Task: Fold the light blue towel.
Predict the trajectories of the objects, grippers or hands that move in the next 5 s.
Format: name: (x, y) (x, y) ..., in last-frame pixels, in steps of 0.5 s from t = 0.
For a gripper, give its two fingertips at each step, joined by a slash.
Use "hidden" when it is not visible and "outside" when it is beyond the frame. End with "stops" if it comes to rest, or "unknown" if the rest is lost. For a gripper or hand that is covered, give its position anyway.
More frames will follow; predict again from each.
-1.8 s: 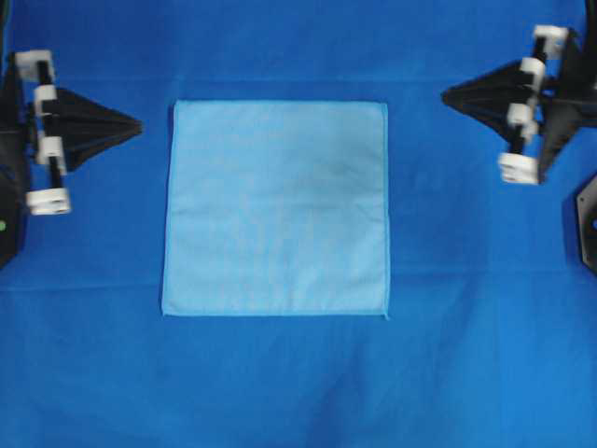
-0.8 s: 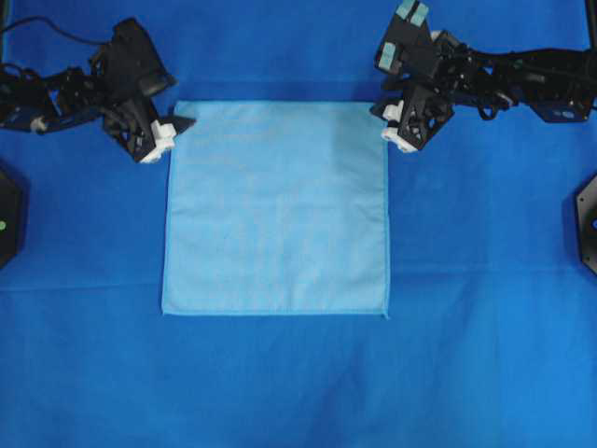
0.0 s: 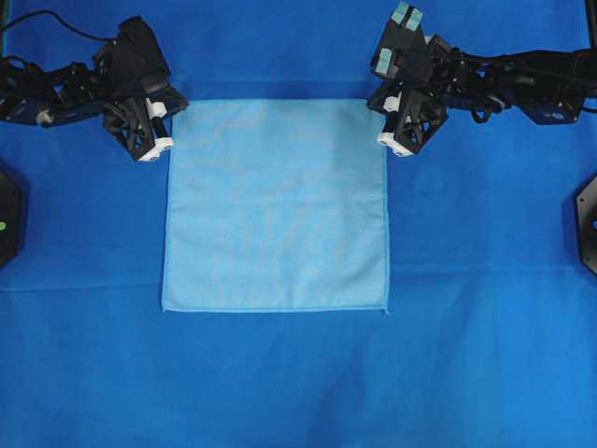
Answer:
light blue towel: (277, 206) (277, 213) (277, 221) (277, 230) (278, 242) (278, 251) (279, 252) (279, 253) (279, 251) (279, 248) (287, 214)
robot's left gripper: (184, 97)/(187, 103) (188, 82)/(191, 88) (188, 111)/(191, 118) (180, 220)/(180, 227) (177, 279)/(176, 286) (186, 280)/(184, 295) (198, 217)/(196, 269) (196, 178)/(199, 226) (187, 185)/(190, 225) (181, 203)/(182, 211) (188, 187)/(189, 196)
robot's right gripper: (371, 109)/(378, 95) (376, 93)/(383, 78) (369, 122)/(374, 106) (368, 220)/(371, 204) (374, 282)/(376, 265) (371, 288)/(373, 268) (366, 268)/(374, 217) (366, 219)/(381, 172) (368, 219)/(382, 175) (375, 211)/(379, 195) (384, 193)/(389, 176)

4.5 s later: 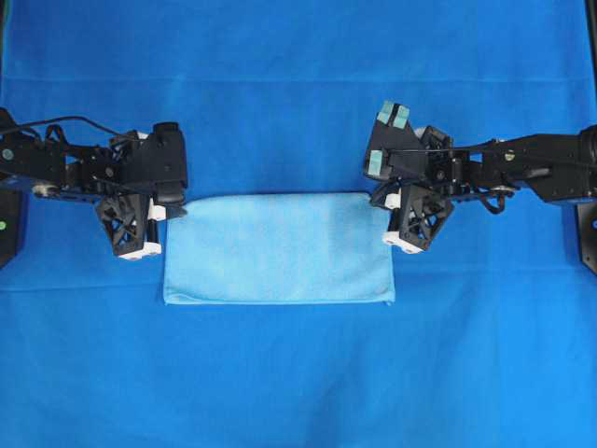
light blue towel: (279, 248) (287, 215) (287, 187) (306, 175) (317, 170) (328, 176) (339, 183) (350, 189) (333, 188) (322, 188) (312, 189)
robot's left gripper: (181, 203)/(182, 211) (188, 187)/(189, 196) (183, 173)/(183, 184) (233, 238)/(231, 249) (318, 272)/(316, 283) (381, 279)/(379, 290) (438, 291)/(436, 302) (331, 283)/(330, 293) (306, 282)/(305, 292) (312, 257)/(306, 315) (278, 225)/(272, 287)
robot's right gripper: (375, 211)/(379, 195) (383, 194)/(389, 177) (399, 169)/(404, 150) (370, 87)/(378, 70) (313, 43)/(321, 24) (361, 52)/(369, 34) (408, 64)/(416, 46) (323, 78)/(329, 61) (307, 80)/(313, 63) (300, 100)/(317, 46) (324, 113)/(338, 56)

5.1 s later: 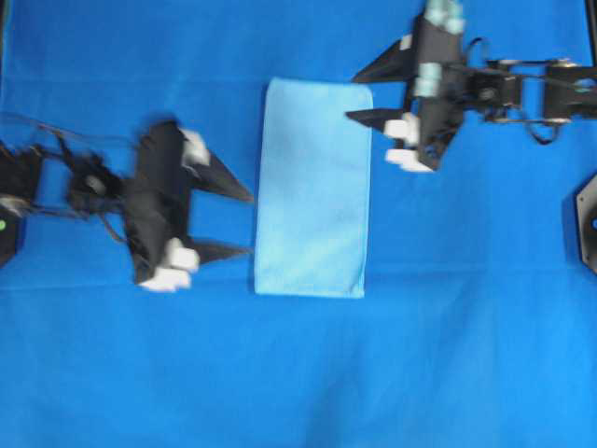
light blue towel: (312, 189) (312, 189) (312, 189) (312, 189) (312, 189) (312, 187) (315, 181) (318, 176) (318, 193) (317, 217) (316, 223)
robot's left gripper: (260, 198)/(255, 260) (165, 132)/(166, 196) (167, 132)/(167, 196) (234, 76)/(248, 131) (278, 58)/(295, 103) (275, 63)/(285, 89) (279, 75)/(281, 82) (284, 58)/(286, 66) (280, 114)/(280, 122) (272, 224)/(271, 232) (269, 260)/(268, 268)
robot's right gripper: (341, 126)/(354, 68) (421, 156)/(431, 98) (419, 160)/(429, 103) (384, 103)/(406, 53) (357, 103)/(378, 60) (352, 99)/(366, 72) (361, 97)/(368, 82) (366, 73)/(375, 57) (373, 121)/(380, 104) (373, 207)/(379, 189) (369, 238)/(374, 220)

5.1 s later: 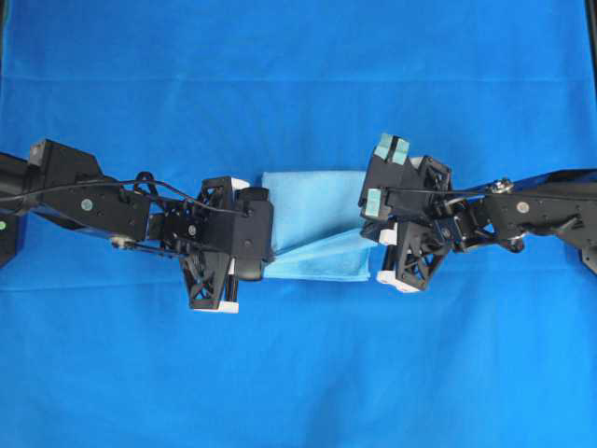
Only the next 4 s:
robot's left gripper: (270, 260)/(269, 268) (274, 239)/(269, 283) (266, 226)/(259, 279) (204, 196)/(194, 257) (109, 167)/(101, 227) (91, 164)/(85, 221) stops
robot's right gripper: (367, 239)/(372, 221) (353, 262)/(368, 209) (357, 273)/(370, 218) (425, 233)/(435, 171) (503, 221)/(506, 160) (503, 208)/(510, 152) stops

